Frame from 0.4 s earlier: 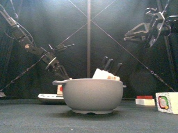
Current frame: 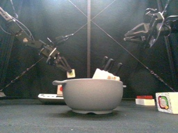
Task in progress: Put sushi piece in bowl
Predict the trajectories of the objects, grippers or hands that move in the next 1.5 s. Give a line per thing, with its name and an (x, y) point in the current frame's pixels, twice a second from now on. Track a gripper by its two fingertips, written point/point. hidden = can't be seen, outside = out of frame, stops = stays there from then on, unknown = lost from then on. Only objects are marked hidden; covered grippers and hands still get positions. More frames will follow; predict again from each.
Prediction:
white sushi piece with green circle: (71, 73) (76, 48) (79, 61) (86, 70)
left gripper: (72, 72)/(70, 72) (77, 46)/(75, 47) (80, 56)/(77, 59) (88, 65)/(85, 67)

